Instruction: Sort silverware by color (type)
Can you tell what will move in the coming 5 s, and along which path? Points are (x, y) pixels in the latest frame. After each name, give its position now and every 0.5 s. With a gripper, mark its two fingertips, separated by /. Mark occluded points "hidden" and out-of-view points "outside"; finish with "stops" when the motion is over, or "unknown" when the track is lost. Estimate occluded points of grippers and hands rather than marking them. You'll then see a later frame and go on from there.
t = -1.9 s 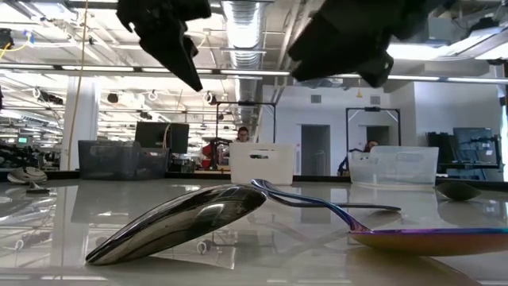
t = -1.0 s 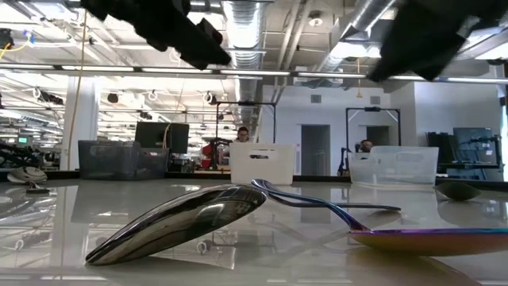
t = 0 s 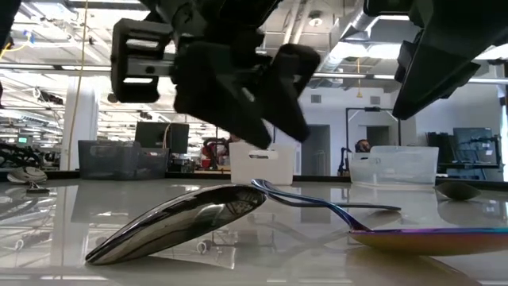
iridescent rainbow spoon: (405, 230) (409, 215) (414, 200) (397, 145) (312, 60) (258, 117) (261, 131) (260, 134) (259, 140) (259, 143) hidden
robot's left gripper: (301, 138)/(270, 144) (303, 197)/(264, 207) (291, 204)/(277, 208) (281, 180)/(281, 180) (239, 86)/(239, 86) (243, 126)/(243, 126) (251, 134)/(251, 134) (255, 139)/(255, 139) (254, 144)/(254, 144) (252, 145)/(252, 145) (251, 144)/(256, 142)
robot's right gripper: (409, 97)/(401, 115) (417, 90)/(407, 109) (460, 69)/(448, 99) (483, 55)/(467, 90) (501, 50)/(479, 83) (479, 55)/(460, 85) (503, 50)/(475, 81) (501, 44)/(472, 76) outside/(480, 70) outside/(480, 70) outside/(497, 72)

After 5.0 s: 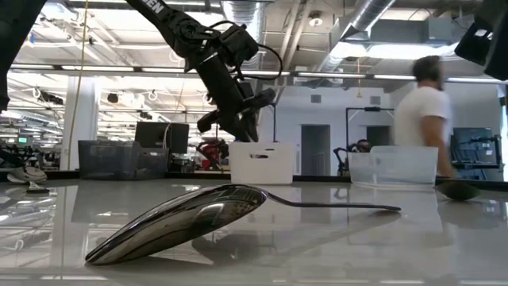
dark silver spoon: (458, 191) (458, 191) (458, 191) (459, 191) (461, 191) (464, 191) (395, 86) (391, 119) (386, 140) (386, 157) (390, 174)
robot's left gripper: (251, 144)/(256, 142) (267, 98)/(276, 93) (239, 61)/(240, 60) (179, 66)/(176, 64) (171, 57)/(169, 54) (175, 65)/(172, 62) (189, 60)/(187, 58) (198, 61)/(195, 58) (197, 62)/(193, 60) (195, 60)/(190, 55) (195, 69)/(187, 60)
robot's right gripper: outside/(497, 72) outside (486, 118)/(468, 122) (470, 147)/(444, 146) (495, 168)/(467, 166) (483, 205)/(462, 202) (395, 91)/(395, 91) (379, 112)/(379, 112) (381, 142)/(386, 140) (364, 102)/(373, 106) (334, 19)/(324, 44)

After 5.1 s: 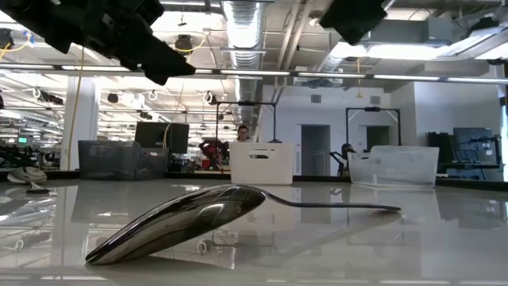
large silver spoon: (208, 218) (230, 211) (253, 204) (287, 169) (341, 91) (373, 122) (383, 144) (388, 166) (391, 172) stops
robot's left gripper: (194, 70)/(186, 62) (191, 73)/(183, 61) (182, 79)/(173, 65) (180, 79)/(170, 67) (172, 83)/(161, 71) (174, 83)/(163, 72) (174, 84)/(163, 74) (174, 84)/(164, 74) (174, 84)/(164, 74) (174, 84)/(164, 74) (181, 72)/(170, 62)
robot's right gripper: outside/(323, 30) (302, 110)/(269, 111) (312, 245)/(281, 222) (290, 131)/(288, 131) (330, 94)/(331, 94) (368, 131)/(369, 131) (377, 148)/(378, 147) (377, 147)/(380, 146) (357, 116)/(364, 120) (395, 68)/(394, 83) outside

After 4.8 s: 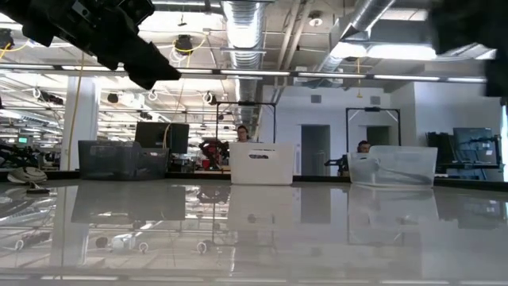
pink metallic spoon: hidden hidden hidden hidden hidden (312, 72) (268, 88) (266, 110) (264, 133) hidden hidden
robot's left gripper: (179, 76)/(168, 66) (181, 71)/(170, 62) (178, 76)/(167, 66) (179, 74)/(168, 65) (179, 75)/(168, 65) (179, 75)/(168, 64) (167, 85)/(153, 74) (172, 87)/(162, 79) (171, 88)/(161, 80) (170, 91)/(159, 83) (121, 116)/(104, 103)
robot's right gripper: outside outside outside outside outside/(506, 136) (300, 73)/(299, 73) (272, 92)/(271, 90) (253, 126)/(252, 124) (266, 142)/(263, 140) (268, 139)/(261, 133) (317, 72)/(311, 76)

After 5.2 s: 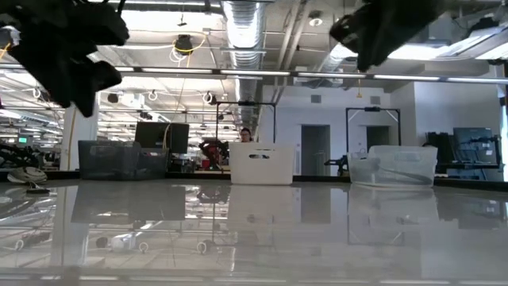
shiny silver spoon: (29, 179) (29, 179) (29, 179) (65, 155) (125, 117) (230, 78) (274, 52) (279, 50) (282, 50) (311, 63) (347, 80)
robot's left gripper: (92, 115)/(74, 106) (69, 144)/(45, 140) (37, 171)/(6, 170) (31, 183)/(17, 183) (91, 137)/(91, 137) (240, 69)/(240, 69) outside (291, 8)/(291, 8) (292, 8)/(292, 8) (295, 14)/(295, 14) (247, 39)/(244, 37)
robot's right gripper: (368, 65)/(356, 71) (445, 28)/(420, 35) (446, 21)/(421, 29) (435, 27)/(412, 33) (435, 27)/(413, 33) (393, 63)/(385, 68) (301, 38)/(300, 42) (288, 31)/(287, 34) (281, 32)/(281, 37) (283, 39)/(283, 40) (340, 62)/(340, 62)

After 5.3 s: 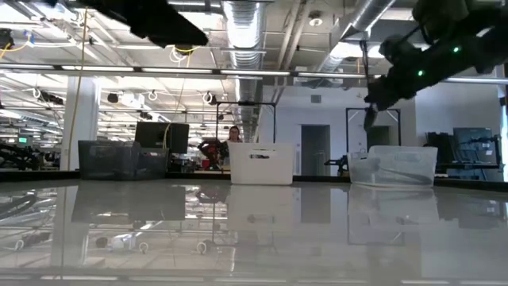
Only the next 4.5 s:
shiny silver spoon: (368, 91) (374, 106) (385, 168) stops
robot's left gripper: (210, 42)/(208, 40) (186, 22)/(185, 16) (186, 23)/(184, 18) (185, 28)/(183, 22) (178, 49)/(174, 43) (114, 66)/(98, 55) outside outside outside outside
robot's right gripper: (366, 97)/(367, 97) (371, 116)/(372, 116) (369, 127)/(376, 126) (365, 97)/(375, 100) (365, 38)/(360, 53) (331, 15)/(320, 33) (287, 35)/(278, 49) (289, 33)/(281, 49) (286, 23)/(278, 42) (290, 14)/(281, 35)

